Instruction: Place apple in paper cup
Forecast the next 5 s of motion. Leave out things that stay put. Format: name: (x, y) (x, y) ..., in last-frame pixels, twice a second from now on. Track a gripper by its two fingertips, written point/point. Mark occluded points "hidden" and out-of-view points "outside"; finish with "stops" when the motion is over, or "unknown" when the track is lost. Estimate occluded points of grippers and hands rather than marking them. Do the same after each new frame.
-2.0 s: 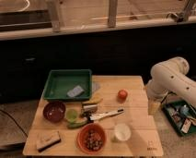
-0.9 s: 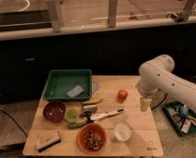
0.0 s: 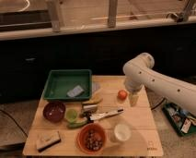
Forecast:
robot's right gripper: (133, 106)/(125, 86) (129, 104)/(122, 85) (129, 103)/(120, 85) (128, 102)/(119, 85) (128, 102)/(119, 86) (129, 102)/(118, 87) (129, 102)/(118, 87) (129, 102)/(117, 87) (129, 101)/(116, 87) stops

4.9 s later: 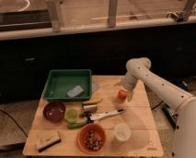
red apple: (122, 95) (122, 95) (122, 95) (122, 95) (122, 94) (122, 94) (123, 94) (123, 94) (123, 96) (123, 99) (123, 103)
robot's right gripper: (128, 101)/(115, 88) (128, 102)/(115, 89) (127, 103)/(115, 90) (126, 103)/(115, 91) (123, 102)/(116, 94) (120, 97)/(119, 96) (120, 97)/(118, 96) (119, 97)/(118, 96) (119, 100)/(117, 99) (119, 104)/(117, 103) (120, 109)/(118, 108)

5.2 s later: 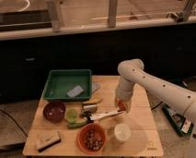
red apple: (123, 105) (122, 109) (122, 114) (122, 118) (121, 122) (120, 124) (119, 123) (118, 124) (119, 127) (120, 130) (121, 139)
white paper cup: (122, 133) (122, 133) (122, 133) (122, 135) (122, 137) (121, 140) stops
robot's right gripper: (120, 110)/(118, 109) (120, 115)/(118, 114) (120, 119)/(117, 118) (119, 125)/(117, 124) (120, 129)/(114, 126) (121, 132)/(113, 128) (116, 129)/(114, 128) (116, 131)/(113, 130) (124, 137)/(108, 132) (132, 140)/(106, 131) (134, 141)/(107, 133)

